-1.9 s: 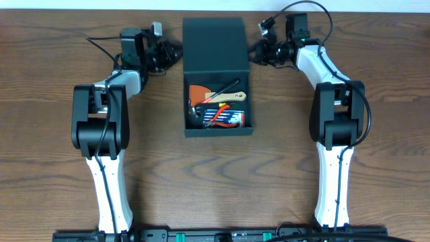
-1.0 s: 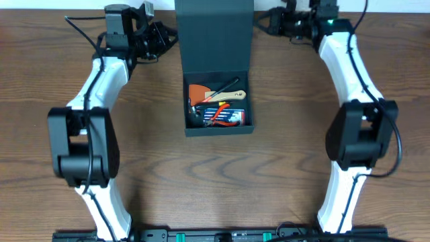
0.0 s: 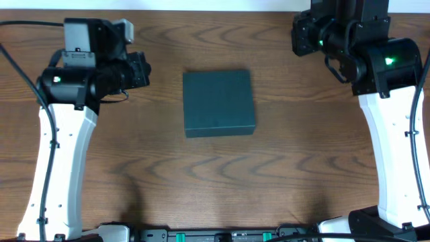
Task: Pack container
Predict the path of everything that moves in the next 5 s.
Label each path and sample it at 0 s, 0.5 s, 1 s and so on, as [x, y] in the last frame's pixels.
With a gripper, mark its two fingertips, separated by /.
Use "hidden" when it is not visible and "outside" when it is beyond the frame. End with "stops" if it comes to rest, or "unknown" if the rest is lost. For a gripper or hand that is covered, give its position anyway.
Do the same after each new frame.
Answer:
left gripper: [150, 71]/[150, 67] [186, 94]/[187, 89] [191, 101]/[193, 96] [166, 91]/[167, 85] [122, 82]/[109, 76] [108, 94]/[60, 94] [93, 106]/[11, 112] [90, 109]/[1, 116] stops
right gripper: [294, 44]/[293, 35] [262, 75]/[259, 68] [244, 91]/[240, 84] [266, 77]/[263, 68] [309, 69]/[317, 57] [332, 105]/[367, 90] [354, 140]/[416, 123] [360, 150]/[427, 134] [362, 153]/[429, 138] [335, 151]/[388, 147] [308, 152]/[350, 150]

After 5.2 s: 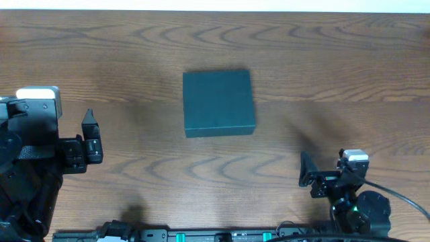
left gripper: [90, 109]/[1, 116] [90, 109]/[1, 116] [90, 109]/[1, 116] [94, 109]/[10, 116] [101, 110]/[25, 117] [107, 110]/[40, 119] [123, 124]/[70, 130] [136, 137]/[93, 141] stops
right gripper: [303, 151]/[342, 149] [299, 154]/[336, 152] [296, 157]/[331, 154] stops

